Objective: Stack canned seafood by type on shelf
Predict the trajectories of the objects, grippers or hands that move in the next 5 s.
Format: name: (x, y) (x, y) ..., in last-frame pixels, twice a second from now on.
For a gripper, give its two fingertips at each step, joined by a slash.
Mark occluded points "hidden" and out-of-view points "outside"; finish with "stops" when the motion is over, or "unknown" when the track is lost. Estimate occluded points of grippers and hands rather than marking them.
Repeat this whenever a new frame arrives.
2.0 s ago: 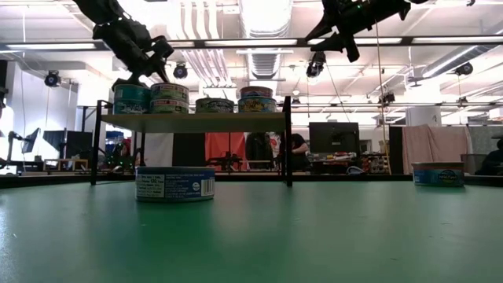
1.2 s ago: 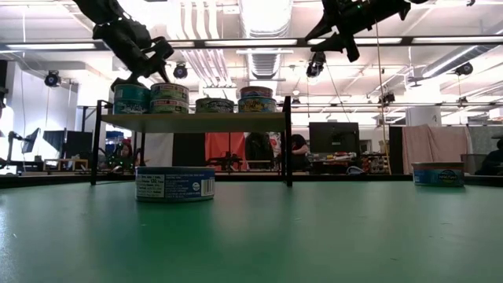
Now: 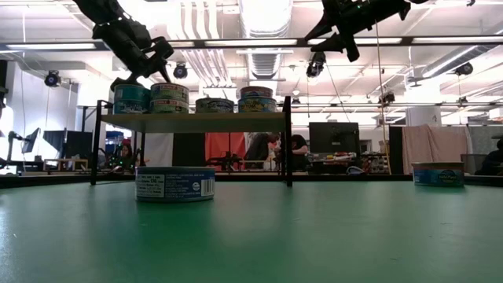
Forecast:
robot's left gripper: (159, 100)/(172, 88) (158, 101)/(172, 89) (158, 101)/(172, 89) (158, 101)/(172, 89) (157, 101)/(172, 90) (157, 101)/(171, 89) (161, 99)/(174, 86) (163, 95)/(175, 82) (181, 58)/(190, 45) (183, 49)/(191, 37) (200, 29)/(206, 15)
robot's right gripper: (304, 41)/(309, 50) (304, 41)/(309, 50) (304, 41)/(309, 50) (304, 41)/(310, 51) (303, 41)/(310, 51) (304, 41)/(310, 51) (303, 41)/(310, 51) (303, 41)/(310, 51) (303, 41)/(310, 51) (303, 38)/(307, 47) (330, 68)/(330, 68)

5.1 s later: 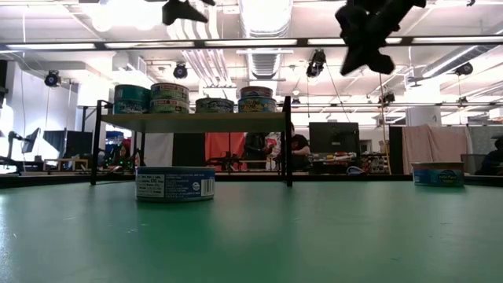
blue tuna can: (174, 184) (174, 184) (174, 184) (174, 184) (174, 184) (174, 184) (174, 184) (178, 184) (183, 183) (179, 184) (162, 185)
robot's left gripper: (206, 22)/(212, 8) (209, 40)/(211, 34) (202, 33)/(199, 22) (180, 21)/(178, 12) (179, 3)/outside outside (134, 51)/(133, 50) (135, 131)/(135, 131) (145, 168)/(145, 168) (144, 181)/(144, 181) (142, 151)/(142, 151)
robot's right gripper: (339, 74)/(339, 74) (365, 100)/(365, 100) (371, 119)/(371, 119) (344, 118)/(345, 118) (332, 121)/(332, 121) (335, 111)/(335, 112) (288, 114)/(289, 114) (244, 122)/(244, 123) (225, 162)/(225, 162) (213, 177)/(214, 177) (236, 182)/(236, 182)

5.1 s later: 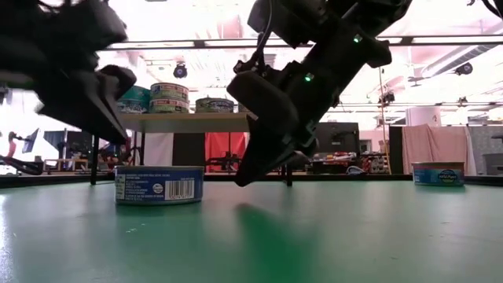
blue tuna can: (159, 185) (161, 185) (164, 185) (167, 185) (167, 185) (169, 185) (174, 185) (174, 185) (174, 185) (174, 185) (173, 180)
robot's left gripper: (127, 144)/(127, 144) (107, 155)/(107, 155) (119, 165)/(119, 165) (140, 149)/(140, 149) (116, 160)/(116, 160) (116, 180)/(116, 180) (137, 180)/(137, 180) (133, 161)/(133, 161) (139, 151)/(139, 151) (144, 166)/(144, 166) (142, 174)/(142, 174)
robot's right gripper: (240, 182)/(240, 182) (234, 178)/(235, 178) (216, 166)/(216, 166) (226, 176)/(226, 176) (221, 186)/(221, 186) (217, 183)/(217, 183) (216, 181)/(216, 181) (247, 198)/(247, 198) (234, 186)/(234, 186) (247, 170)/(247, 170) (237, 160)/(242, 169)

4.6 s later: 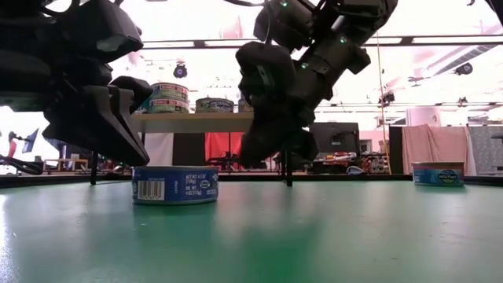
blue tuna can: (174, 185) (173, 179) (163, 174) (141, 170) (119, 165) (135, 189) (157, 196) (163, 189) (160, 186) stops
robot's left gripper: (143, 168)/(143, 168) (141, 174)/(141, 174) (125, 190)/(125, 190) (125, 190)/(125, 190) (119, 170)/(119, 170) (106, 143)/(106, 143) (124, 179)/(124, 179) (138, 175)/(138, 175) (138, 147)/(138, 147) (125, 155)/(125, 155) (122, 168)/(122, 168)
robot's right gripper: (244, 164)/(245, 164) (233, 159)/(241, 172) (215, 143)/(235, 177) (232, 144)/(247, 171) (251, 151)/(265, 170) (267, 152)/(276, 169) (275, 150)/(282, 166) (260, 150)/(273, 168) (230, 129)/(250, 159) (215, 143)/(238, 175) (198, 153)/(223, 188)

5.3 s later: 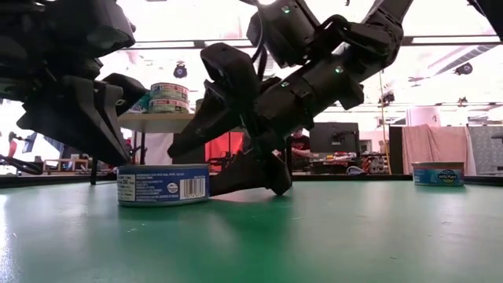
blue tuna can: (163, 185) (150, 163) (167, 159) (179, 159) (210, 119) (241, 70) (246, 63) (249, 59) (249, 50) (244, 38) (238, 28)
robot's left gripper: (117, 174)/(117, 174) (100, 190)/(100, 190) (102, 190)/(102, 190) (104, 191)/(104, 191) (123, 176)/(123, 176) (171, 105)/(171, 105) (181, 41)/(181, 41) (180, 15)/(180, 15) (195, 5)/(183, 20) (213, 5)/(202, 39) (227, 3)/(219, 42)
robot's right gripper: (174, 156)/(201, 194) (167, 150)/(193, 188) (176, 171)/(193, 173) (174, 165)/(181, 162) (198, 128)/(202, 131) (242, 61)/(245, 72) (239, 48)/(240, 63) (245, 59)/(246, 76) (242, 40)/(241, 57) (240, 30)/(237, 48) (233, 18)/(229, 36)

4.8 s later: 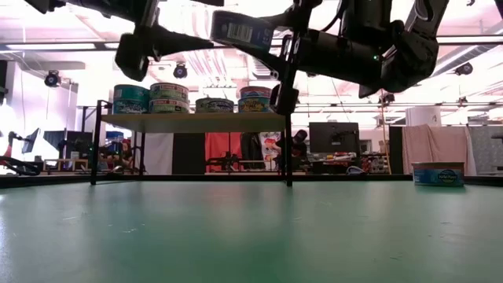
blue tuna can: (242, 32) (232, 22) (229, 25) (220, 20) (203, 6) (185, 0) (181, 0) (189, 3) (198, 5) (213, 16) (219, 21)
robot's left gripper: (222, 5)/(213, 42) (228, 5)/(222, 35) (224, 18)/(221, 36) (213, 10)/(211, 25) (197, 5)/(195, 17) outside outside outside outside/(188, 2) (184, 26)/(190, 36) (167, 7)/(173, 10)
robot's right gripper: (238, 24)/(235, 42) (227, 15)/(223, 33) (229, 8)/(221, 41) (231, 1)/(221, 45) outside/(223, 38) outside/(236, 6) outside outside outside (216, 8)/(218, 4) (221, 16)/(224, 10)

